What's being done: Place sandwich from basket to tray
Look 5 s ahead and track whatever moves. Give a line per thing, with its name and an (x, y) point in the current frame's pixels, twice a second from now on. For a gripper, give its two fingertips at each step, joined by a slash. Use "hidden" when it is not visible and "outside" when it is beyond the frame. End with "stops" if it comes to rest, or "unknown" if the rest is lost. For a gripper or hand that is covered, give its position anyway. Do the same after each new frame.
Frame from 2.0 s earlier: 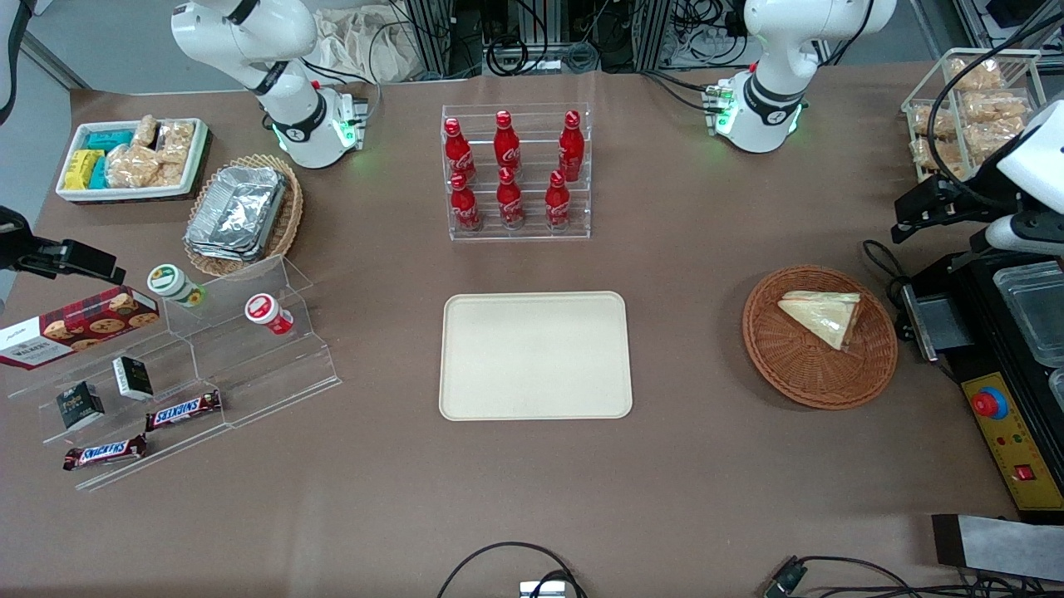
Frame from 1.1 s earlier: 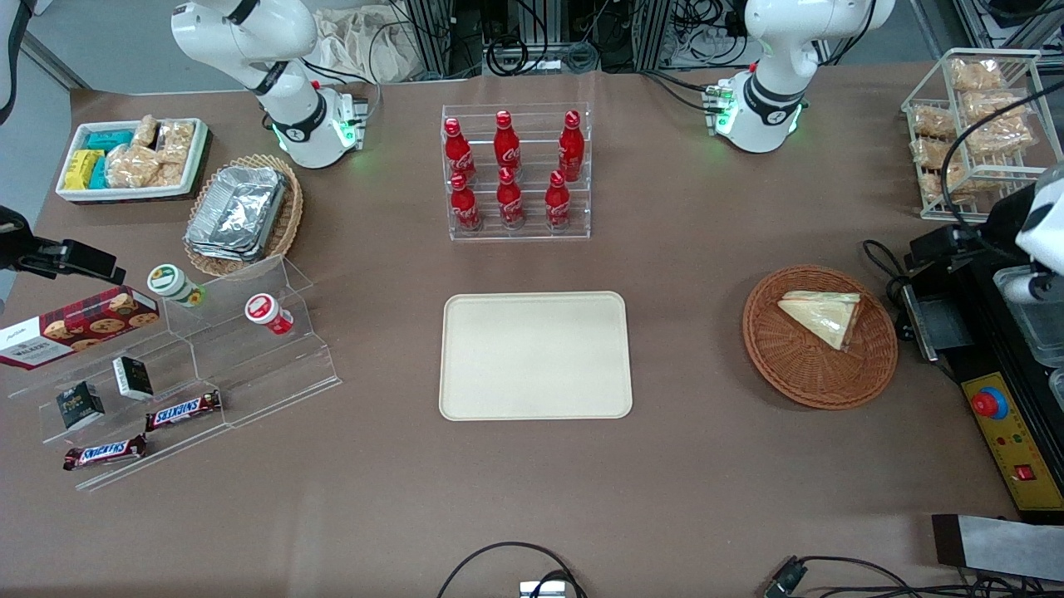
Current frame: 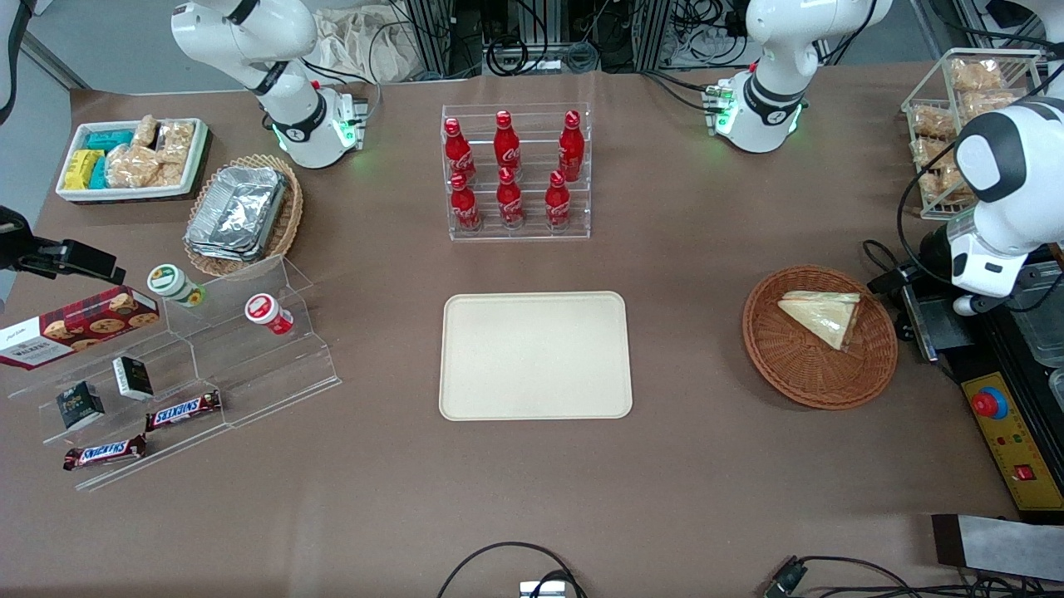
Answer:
wrapped triangular sandwich: (825, 316) (825, 316) (825, 316) (825, 316) (825, 316) (825, 316) (826, 316) (776, 311) (724, 306) (673, 305) (631, 319)
gripper: (873, 288)/(911, 267) (858, 295)/(888, 272) (844, 304)/(870, 280) (829, 315)/(855, 291) (825, 318)/(847, 297) (829, 315)/(837, 307) (833, 313)/(840, 310) (818, 306)/(826, 304) (749, 298)/(758, 298) (676, 284)/(684, 286) (634, 297)/(643, 298)

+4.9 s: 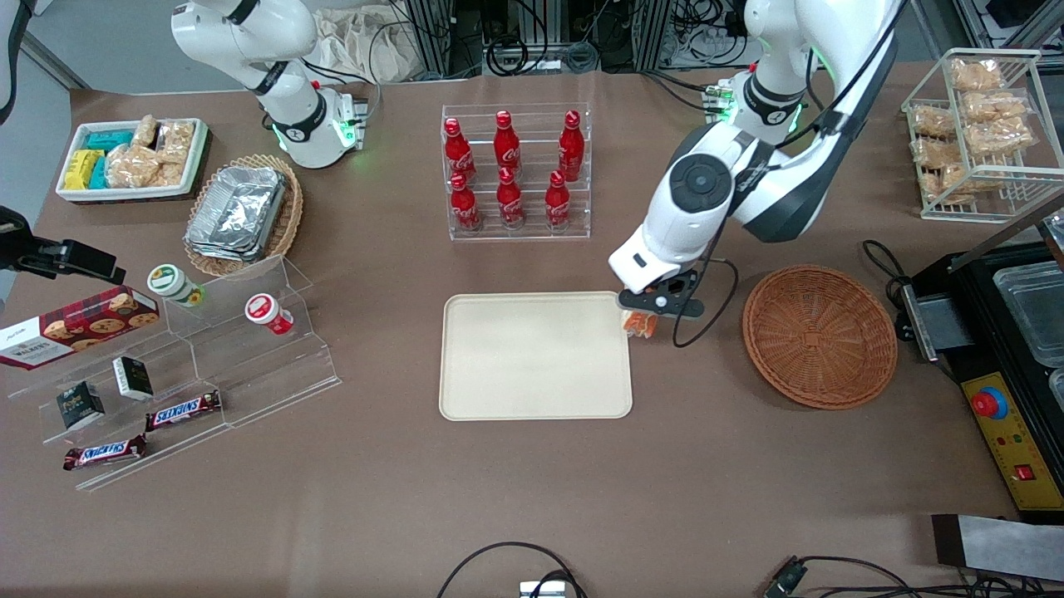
wrapped triangular sandwich: (640, 316) (609, 329) hidden hidden (593, 336) (593, 336) hidden hidden (593, 336) stops
gripper: (643, 292)/(651, 294) (611, 312)/(619, 312) (601, 318)/(609, 319) (590, 326)/(597, 327) (591, 333)/(599, 333) (582, 334)/(610, 336) (588, 341)/(632, 340) (631, 364)/(683, 351) (713, 364)/(772, 348) (766, 344)/(830, 335) (861, 312)/(931, 311)

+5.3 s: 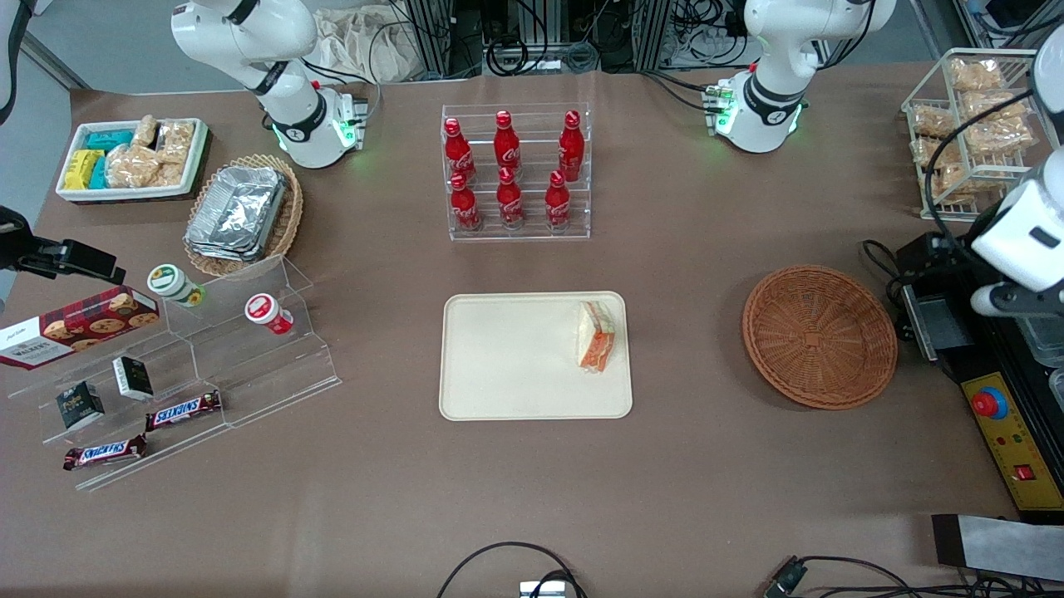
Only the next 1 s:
gripper: (906, 277)/(982, 277) (917, 216)/(997, 216) (894, 216)/(968, 213)

